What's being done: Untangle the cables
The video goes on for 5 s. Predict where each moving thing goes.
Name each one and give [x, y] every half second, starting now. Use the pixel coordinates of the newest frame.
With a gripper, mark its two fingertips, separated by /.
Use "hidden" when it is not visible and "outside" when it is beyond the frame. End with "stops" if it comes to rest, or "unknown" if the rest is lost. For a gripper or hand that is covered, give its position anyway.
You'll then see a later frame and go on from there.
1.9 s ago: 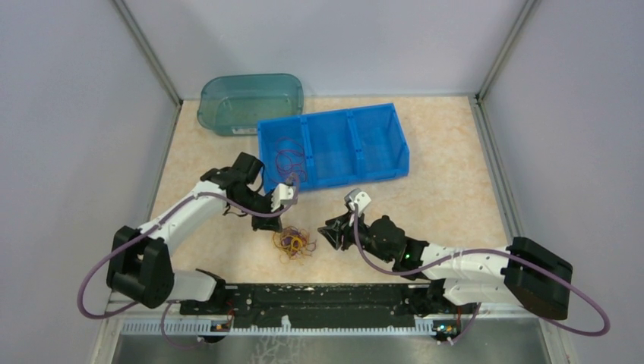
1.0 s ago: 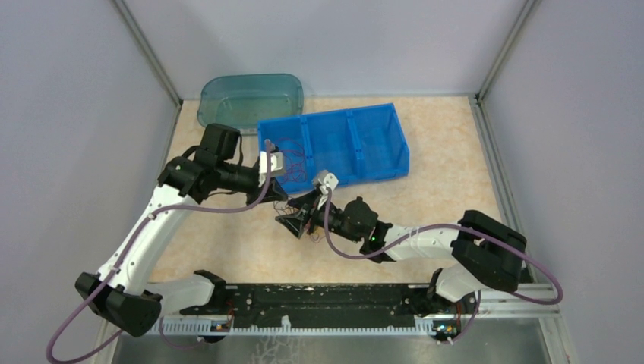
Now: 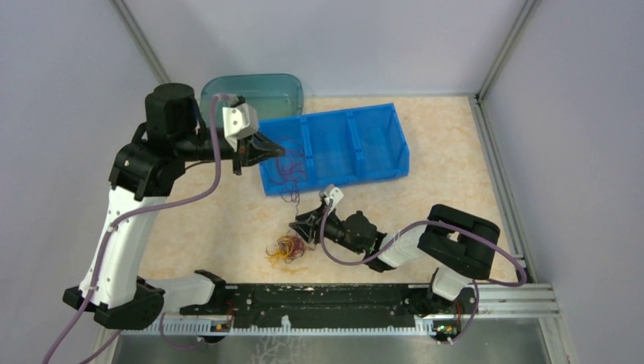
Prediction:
dark purple cable: [293, 189] [289, 167] [284, 144] [254, 106] [282, 127] [288, 163] [302, 155] [319, 131] [327, 146] [327, 137] [327, 161]
red cable: [292, 245] [300, 242] [307, 238] stops
dark purple cable: [292, 244] [300, 241] [307, 238] stops
yellow and red cable tangle: [287, 248] [295, 246] [303, 244] stops
robot's left gripper: [286, 152]/[286, 152] [277, 117]/[277, 117] [261, 86]/[261, 86] [219, 40]/[219, 40] [253, 74]/[253, 74] [279, 116]/[279, 116] [293, 117]/[293, 117] [311, 94]/[324, 124] [259, 102]/[279, 129] [256, 127]/[275, 152] [239, 146]/[260, 163]
robot's right gripper: [289, 223]/[295, 217] [289, 223]/[295, 217] [290, 227]/[296, 222] [291, 230]/[298, 223] [300, 192]/[317, 175] [293, 159]/[311, 136] [303, 142]/[304, 141] [331, 114]/[331, 114] [330, 119]/[330, 119] [337, 102]/[337, 101] [319, 137]/[330, 133]

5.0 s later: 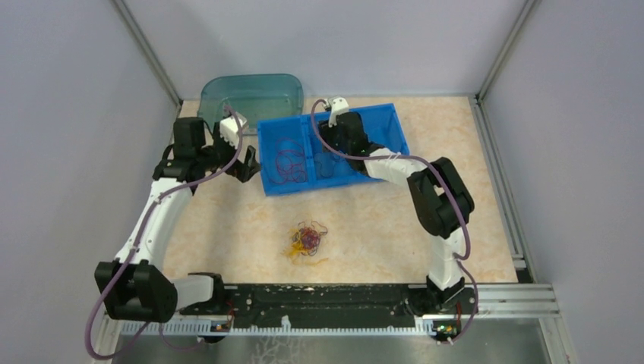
red cable: [309, 237] [309, 237] [309, 237] [309, 237] [308, 236] [305, 232] [304, 228] [299, 219] [299, 223] [296, 214] [296, 213]
dark purple cable: [310, 235] [310, 235] [310, 235] [310, 235] [309, 235] [306, 231] [305, 230] [300, 221] [299, 225] [297, 217] [299, 223]
yellow and red cable tangle: [306, 242] [306, 242] [306, 242] [306, 242] [305, 242] [302, 238] [300, 237] [298, 229] [298, 236] [299, 230] [300, 237]
robot's left gripper: [240, 150]/[261, 166] [246, 157]/[265, 170] [249, 158]/[263, 169] [245, 138]/[265, 155] [250, 149]/[266, 171] [257, 181]/[266, 208] [277, 199]/[281, 228] [297, 205]/[298, 219] [299, 211]/[299, 211] [298, 200]/[298, 200] [299, 198]/[299, 198]
robot's right gripper: [319, 138]/[332, 133] [320, 128]/[336, 123] [326, 148]/[338, 144] [307, 218]/[317, 207] [299, 229]/[302, 225] [295, 217]/[295, 216] [288, 203]/[288, 203] [282, 193]/[282, 193] [279, 197]/[284, 188] [300, 222]/[308, 201] [282, 209]/[287, 197]

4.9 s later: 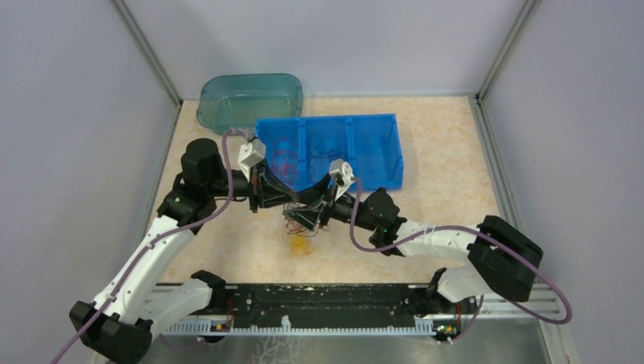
red cable: [297, 214] [294, 201] [289, 183] [281, 157] [271, 138] [238, 110] [225, 97] [234, 114] [246, 120] [240, 111] [225, 107]
dark purple cable: [299, 221] [300, 232] [300, 237] [295, 235] [295, 232] [295, 228] [297, 218] [284, 222] [297, 219] [292, 227] [288, 244]
yellow and red cable tangle: [300, 235] [301, 245] [302, 248] [301, 248] [299, 249] [299, 250] [302, 250] [305, 249] stops
robot's left gripper: [299, 199]/[299, 199] [298, 184]/[298, 184] [291, 150]/[291, 150] [270, 100]/[270, 100] [249, 55]/[249, 55] [195, 20]/[195, 20] outside [206, 34]/[206, 34] [225, 45]/[225, 45] [212, 29]/[212, 29] outside
robot's right gripper: [283, 210]/[288, 197] [279, 211]/[281, 206] [286, 222]/[288, 218] [286, 226]/[288, 221] [284, 227]/[287, 222] [294, 236]/[299, 229] [304, 234]/[311, 225] [291, 207]/[303, 186] [267, 211]/[273, 192] [266, 217]/[269, 211] [281, 231]/[284, 226]

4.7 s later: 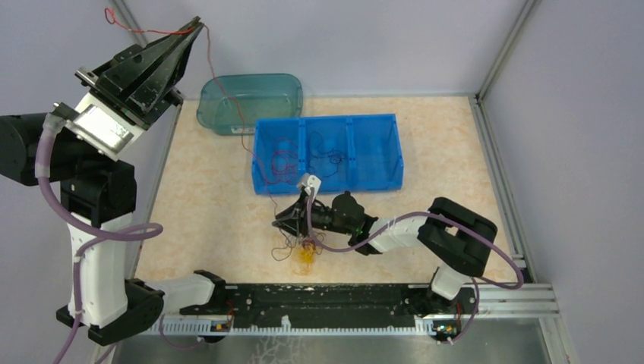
red cable: [231, 106] [219, 109] [235, 113] [276, 121] [280, 126] [281, 118] [283, 122] [285, 144] [284, 158] stops
robot's left gripper: [198, 19]/[198, 19] outside [245, 29]/[245, 29] [277, 66]/[277, 66] [280, 67]/[280, 67] [279, 51]/[279, 51] [279, 40]/[279, 40] [283, 98]/[283, 98] [276, 118]/[276, 118] [276, 142]/[276, 142] [278, 121]/[285, 135]
robot's right gripper: [272, 222]/[274, 217] [287, 238]/[290, 232] [295, 224]/[302, 214] [313, 213]/[323, 204] [318, 211]/[328, 203] [319, 210]/[329, 202] [320, 210]/[330, 202] [323, 209]/[333, 201] [324, 210]/[334, 202] stops

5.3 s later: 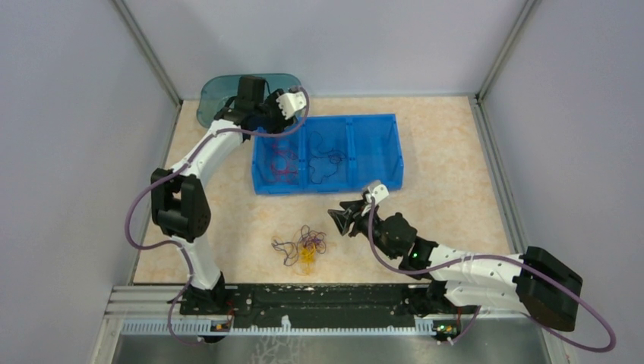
robot's left gripper: [279, 111]/[287, 127] [251, 108]/[263, 122] [242, 127]/[249, 137] [250, 135]/[250, 135] [267, 130]/[267, 130] [279, 141]/[279, 141] [280, 144]/[280, 144] [283, 157]/[283, 157] [282, 122]/[287, 131] [274, 126]/[286, 147] [280, 197]/[281, 223]
robot's right gripper: [329, 209]/[340, 202] [330, 209]/[340, 203] [328, 211]/[338, 204] [327, 211]/[338, 204] [328, 209]/[339, 202] [330, 206]/[341, 200] [331, 206]/[341, 200] [332, 208]/[343, 203] [332, 208]/[343, 202] [329, 212]/[343, 204] [316, 242]/[326, 230]

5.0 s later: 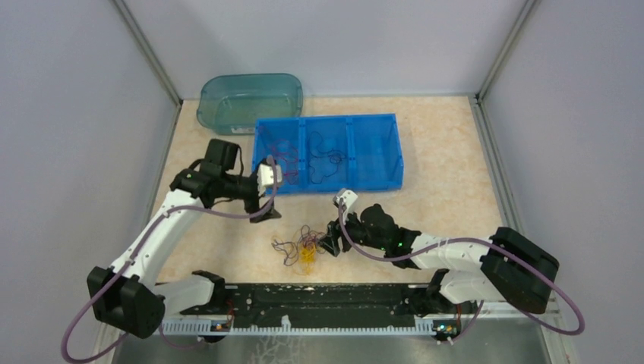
dark purple cable: [292, 247] [293, 247] [295, 246] [303, 239] [308, 218] [309, 202] [310, 210] [307, 238] [309, 233] [315, 215] [326, 184]
robot's left gripper: [279, 189]/[282, 215] [284, 243]/[277, 261] [287, 249]/[282, 258] [287, 244]/[287, 245] [296, 222]/[296, 222] [303, 192]/[303, 192] [301, 206]/[301, 206] [296, 231]/[296, 231] [299, 226]/[299, 226] [301, 216]/[301, 216] [303, 165]/[305, 202]
robot's right gripper: [316, 241]/[326, 229] [313, 235]/[323, 226] [320, 227]/[329, 220] [323, 224]/[331, 218] [317, 229]/[328, 217] [310, 218]/[321, 201] [324, 218]/[333, 198] [328, 231]/[337, 210] [304, 238]/[306, 220] [301, 233]/[301, 228] [316, 166]/[316, 166]

